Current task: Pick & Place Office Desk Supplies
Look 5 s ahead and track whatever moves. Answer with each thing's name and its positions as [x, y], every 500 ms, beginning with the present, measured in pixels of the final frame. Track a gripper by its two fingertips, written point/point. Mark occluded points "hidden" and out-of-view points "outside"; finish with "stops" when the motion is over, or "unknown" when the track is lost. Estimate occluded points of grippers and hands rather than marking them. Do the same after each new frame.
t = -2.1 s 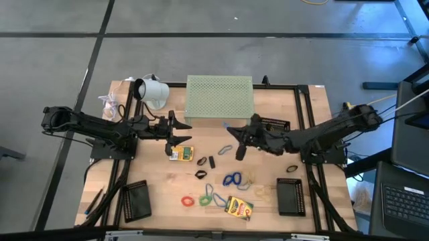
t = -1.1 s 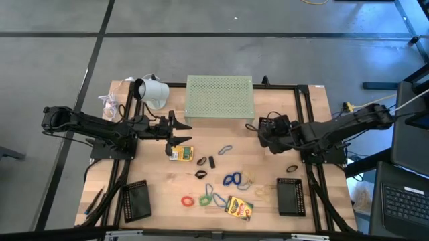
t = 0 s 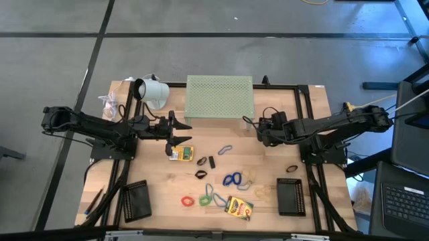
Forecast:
light blue rubber band: [225, 149] [225, 149] [225, 149] [225, 149] [225, 149] [225, 149] [223, 147] [219, 142] [212, 129] [212, 129] hidden
robot's right gripper: [266, 127]/[274, 125] [242, 139]/[247, 134] [226, 149]/[229, 141] [220, 157]/[223, 149] [222, 156]/[223, 148] [228, 151]/[229, 144] [229, 148]/[229, 147] [220, 140]/[220, 140] [218, 125]/[218, 125] [218, 128]/[218, 128] [232, 137]/[232, 137]

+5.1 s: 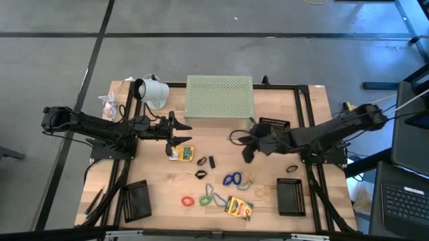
light blue rubber band: hidden hidden hidden [267, 126] hidden hidden [269, 135] stops
yellow rubber band: [249, 176] [249, 176] [249, 176] [249, 176] [249, 176] [249, 176] [249, 176] [249, 176] [249, 176] [249, 176] [242, 164]
robot's left gripper: [193, 129]/[192, 138] [193, 129]/[192, 138] [193, 129]/[192, 138] [193, 129]/[192, 138] [193, 129]/[192, 138] [193, 129]/[192, 138] [193, 129]/[192, 138] [193, 129]/[192, 138] [192, 127]/[193, 135] [190, 118]/[192, 127] [190, 116]/[191, 125]
robot's right gripper: [239, 139]/[239, 139] [271, 133]/[271, 133] [275, 127]/[275, 127] [274, 128]/[275, 128] [271, 129]/[278, 127] [269, 138]/[276, 136] [247, 158]/[252, 156] [251, 169]/[254, 164] [253, 171]/[255, 166] [253, 168]/[253, 167] [244, 162]/[244, 162]

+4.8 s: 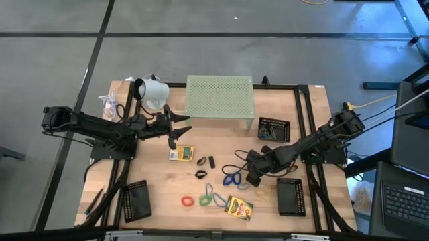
yellow rubber band: [249, 175] [235, 149] [227, 125] hidden hidden hidden hidden hidden hidden [269, 131] [269, 131]
robot's right gripper: [252, 167]/[252, 167] [232, 146]/[232, 146] [230, 125]/[231, 125] [231, 123]/[231, 123] [253, 119]/[253, 119] [277, 115]/[277, 115] [279, 116]/[280, 116] [277, 119]/[282, 117] [255, 139]/[261, 135] [246, 177]/[248, 170] [249, 184]/[249, 177]

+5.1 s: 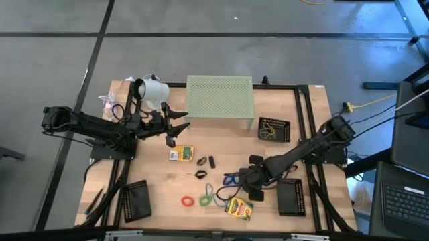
light blue rubber band: [245, 185] hidden hidden [235, 164] [225, 138] [224, 130] hidden hidden hidden hidden hidden
robot's right gripper: [250, 184]/[250, 177] [250, 184]/[250, 178] [250, 184]/[250, 183] [243, 172]/[243, 172] [232, 136]/[232, 135] [229, 128]/[229, 128] [249, 133]/[250, 133] [274, 129]/[275, 129] [275, 128]/[277, 127] [272, 129]/[279, 126] [260, 157]/[266, 153]

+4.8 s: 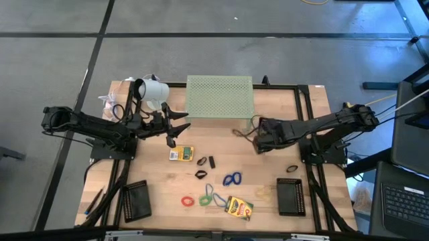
yellow rubber band: [263, 193] [263, 193] [263, 193] hidden hidden hidden [226, 140] [226, 126] hidden hidden hidden
robot's right gripper: [266, 141]/[273, 138] [258, 173]/[262, 168] [260, 193]/[260, 187] [258, 194]/[259, 187] [258, 192]/[258, 192] [238, 178]/[238, 178] [228, 135]/[228, 135] [229, 125]/[229, 125] [264, 117]/[264, 117] [283, 125]/[284, 124] [279, 125]/[283, 122]

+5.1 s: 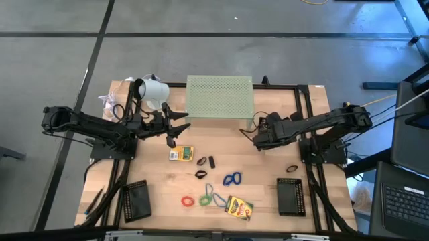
dark blue hair tie: [237, 178] [237, 178] [237, 178] [237, 178] [237, 178] [237, 178] [237, 178] hidden hidden [218, 152] [217, 148]
robot's right gripper: [278, 125]/[284, 122] [275, 134]/[283, 127] [265, 132]/[272, 125] [250, 146]/[256, 139] [235, 172]/[237, 162] [237, 175]/[238, 166] [237, 176]/[238, 167] [237, 172]/[238, 171] [228, 167]/[228, 166] [218, 145]/[218, 144] [219, 161]/[220, 160]

